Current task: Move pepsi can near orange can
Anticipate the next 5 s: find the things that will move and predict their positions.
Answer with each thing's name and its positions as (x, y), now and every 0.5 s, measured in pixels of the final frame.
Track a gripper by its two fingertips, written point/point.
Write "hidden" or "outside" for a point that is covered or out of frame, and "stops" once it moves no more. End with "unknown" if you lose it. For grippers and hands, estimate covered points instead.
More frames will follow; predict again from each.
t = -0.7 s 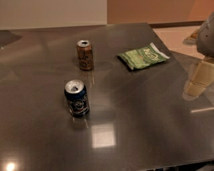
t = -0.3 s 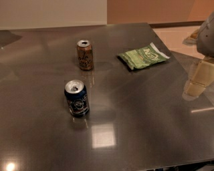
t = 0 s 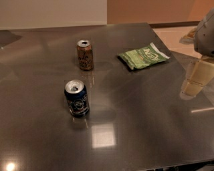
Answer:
blue pepsi can: (77, 98) (77, 98) (77, 98) (77, 98) (77, 98) (77, 98) (77, 98) (78, 94) (80, 78) (83, 66) (88, 62)
robot gripper: (186, 97)/(182, 41) (159, 98)/(153, 42) (129, 102)/(124, 48) (102, 108)/(99, 56) (84, 114)/(84, 62) (80, 109)/(81, 70) (76, 105)/(77, 78) (74, 98)/(76, 79) (76, 82)/(77, 64) (78, 68)/(80, 52) (83, 64)/(85, 48)

